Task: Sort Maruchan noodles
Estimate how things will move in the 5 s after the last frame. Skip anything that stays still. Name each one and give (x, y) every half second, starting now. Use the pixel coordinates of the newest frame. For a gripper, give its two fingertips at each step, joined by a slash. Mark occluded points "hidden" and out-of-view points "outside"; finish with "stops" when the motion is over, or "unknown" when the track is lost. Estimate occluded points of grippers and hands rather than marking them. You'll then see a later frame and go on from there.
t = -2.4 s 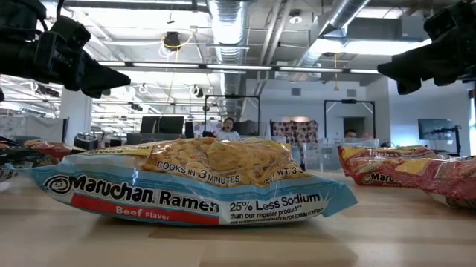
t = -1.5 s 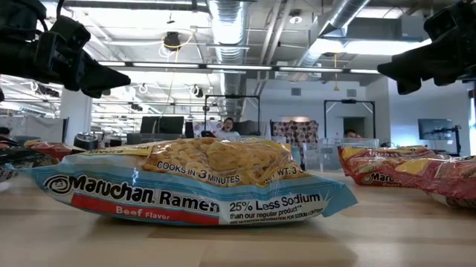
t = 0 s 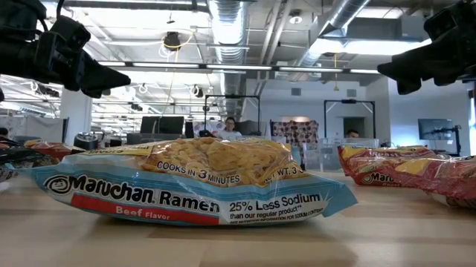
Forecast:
robot's right gripper: (394, 61)/(378, 71) (393, 60)/(378, 71) (392, 48)/(377, 62) (388, 20)/(375, 36) outside/(379, 10) outside outside outside (284, 35)/(284, 46) (264, 78)/(264, 87) (256, 116)/(256, 123)

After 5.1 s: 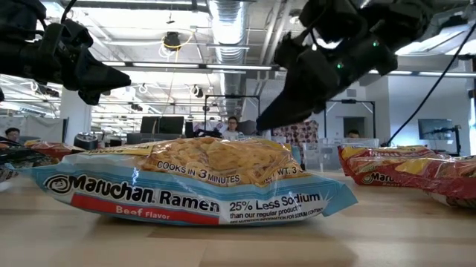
light blue ramen packet: (257, 158) (257, 158) (259, 148) (262, 139) (278, 109) (294, 86) (310, 96) (319, 109) (327, 123) (333, 136) (333, 144)
robot's right gripper: (255, 125)/(256, 132) (249, 149)/(252, 156) (255, 155)/(255, 157) (259, 116)/(259, 116) (279, 74)/(279, 74) (299, 70)/(299, 70) (312, 84)/(312, 83) (325, 93)/(325, 92) (328, 112)/(328, 112) (329, 122)/(329, 122) (326, 132)/(326, 132)

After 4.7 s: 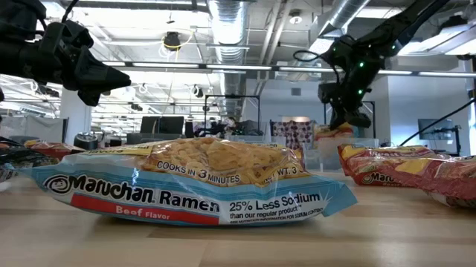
light blue ramen packet: (333, 142) (332, 145) (332, 146) (332, 146) (331, 147) (330, 148) (330, 149) stops
robot's right gripper: (329, 130)/(329, 129) (329, 132)/(328, 130) (330, 132)/(329, 129) (330, 132)/(329, 128) (331, 132)/(329, 127) (326, 131)/(326, 127) (327, 132)/(327, 128) (330, 133)/(331, 130) (330, 124)/(332, 122) (336, 137)/(339, 137) (341, 153)/(345, 153)

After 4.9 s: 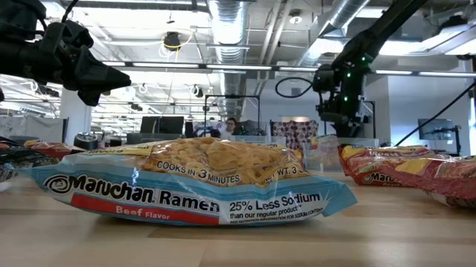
robot's left gripper: (129, 82)/(128, 79) (129, 82)/(128, 79) (129, 82)/(128, 79) (129, 82)/(128, 79) (132, 77)/(129, 73) (126, 24)/(119, 16) (139, 36)/(133, 29) (153, 67)/(147, 58) (150, 99)/(141, 91) (149, 134)/(141, 132) (146, 159)/(138, 161)
robot's right gripper: (340, 152)/(344, 151) (335, 151)/(338, 150) (335, 138)/(339, 137) (327, 116)/(331, 116) (313, 99)/(317, 101) (265, 42)/(267, 47) (255, 13)/(256, 19) (258, 17)/(259, 23) (261, 24)/(262, 30) (264, 29)/(265, 34) (264, 28)/(265, 34)

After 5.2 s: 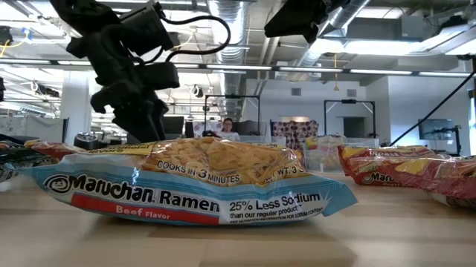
black and orange noodle packet: hidden hidden hidden (147, 127) (162, 96) (168, 80) (168, 83) (171, 101) (171, 116) (170, 129) (169, 139)
robot's left gripper: (147, 166)/(139, 169) (144, 168)/(143, 168) (148, 147)/(148, 147) (161, 113)/(161, 113) (169, 76)/(169, 76) (173, 62)/(173, 62) (170, 69)/(170, 69) (174, 91)/(174, 91) (173, 115)/(173, 115) (173, 126)/(173, 126) (171, 130)/(171, 132)

